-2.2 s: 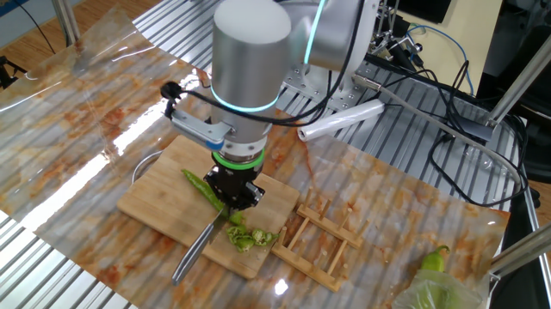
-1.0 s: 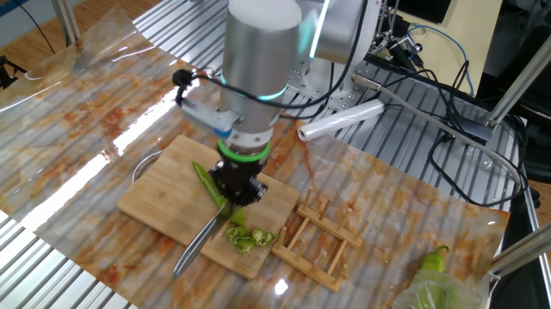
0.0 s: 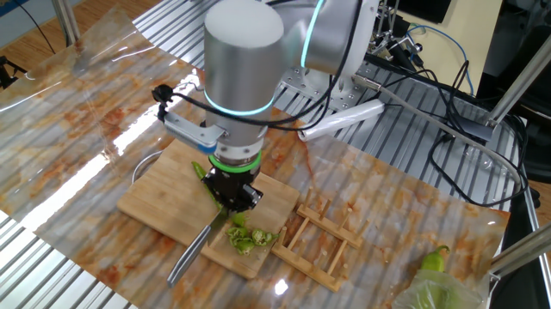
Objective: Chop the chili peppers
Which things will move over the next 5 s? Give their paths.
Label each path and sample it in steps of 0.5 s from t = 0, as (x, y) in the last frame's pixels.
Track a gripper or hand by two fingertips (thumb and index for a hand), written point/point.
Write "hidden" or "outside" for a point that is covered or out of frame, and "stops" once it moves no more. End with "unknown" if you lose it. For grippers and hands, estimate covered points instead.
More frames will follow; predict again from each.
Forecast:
steel kitchen knife: (214, 227) (215, 221) (211, 212) (207, 207) (204, 205) (207, 209) (209, 215) stops
gripper: (231, 212)/(231, 212) (232, 206)/(231, 206) (228, 198)/(227, 198) (222, 197)/(221, 197) (222, 194)/(222, 194) (224, 204)/(224, 203) (224, 205)/(224, 205) (226, 204)/(226, 204) (216, 215)/(216, 215) (225, 206)/(225, 206) (225, 206)/(225, 206)

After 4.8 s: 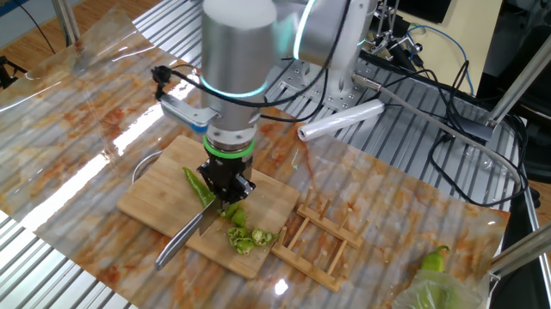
steel kitchen knife: (208, 215) (209, 214) (210, 212) (209, 207) (206, 200) (199, 200) (197, 200) (195, 206) (193, 214) (195, 217) (197, 212)
gripper: (225, 206)/(225, 206) (227, 204)/(226, 204) (230, 200)/(230, 200) (227, 194)/(227, 194) (218, 192)/(218, 192) (217, 191)/(217, 190) (215, 192)/(215, 192) (213, 194)/(212, 194) (212, 207)/(212, 207) (214, 208)/(213, 207) (217, 205)/(217, 205)

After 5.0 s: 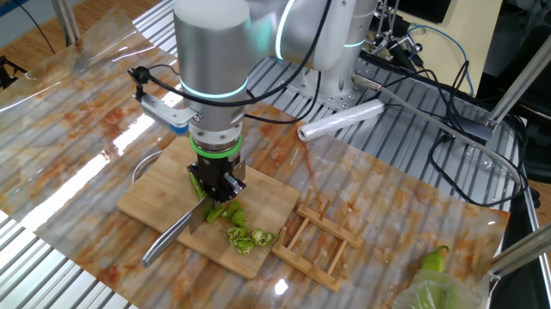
steel kitchen knife: (197, 212) (198, 212) (199, 212) (197, 208) (189, 200) (182, 191) (177, 185) (177, 182) (176, 180) (176, 176) (181, 175)
long green chili pepper: (199, 188) (199, 190) (199, 193) (199, 194) (199, 195) (199, 196) (199, 195) (200, 189) (200, 189) (199, 196) (199, 199)
human hand: outside outside outside outside outside (123, 302)/(143, 284) (136, 286)/(153, 261) (172, 229)/(186, 212) (185, 212)/(197, 198) (179, 226)/(191, 212) outside
gripper: (217, 205)/(216, 205) (216, 210)/(215, 210) (220, 206)/(220, 206) (220, 202)/(220, 202) (218, 195)/(218, 194) (207, 186)/(207, 185) (198, 171)/(198, 171) (196, 172)/(196, 172) (196, 169)/(196, 169) (194, 166)/(194, 166) (200, 164)/(199, 164)

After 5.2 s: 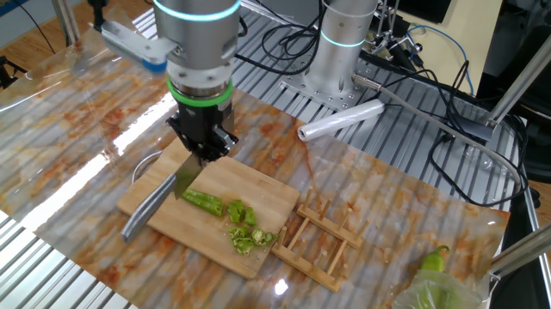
steel kitchen knife: (183, 176) (193, 196) (197, 203) (199, 206) (197, 206) (195, 204) (196, 202) (196, 204) (196, 206) (197, 215) (198, 215)
gripper: (203, 164)/(202, 164) (213, 180)/(212, 179) (218, 191)/(217, 191) (218, 195)/(217, 195) (213, 194)/(213, 194) (211, 194)/(210, 194) (211, 193)/(210, 192) (210, 196)/(210, 196) (210, 197)/(210, 197) (212, 206)/(212, 205) (213, 206)/(212, 206)

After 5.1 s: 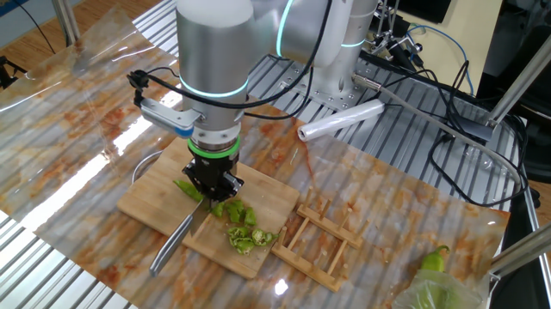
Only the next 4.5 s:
gripper: (213, 205)/(212, 205) (215, 206)/(214, 206) (217, 205)/(216, 205) (217, 205)/(217, 205) (220, 209)/(220, 208) (221, 208)/(221, 208) (221, 209)/(221, 208) (224, 208)/(223, 208) (224, 205)/(224, 205) (221, 200)/(220, 200)

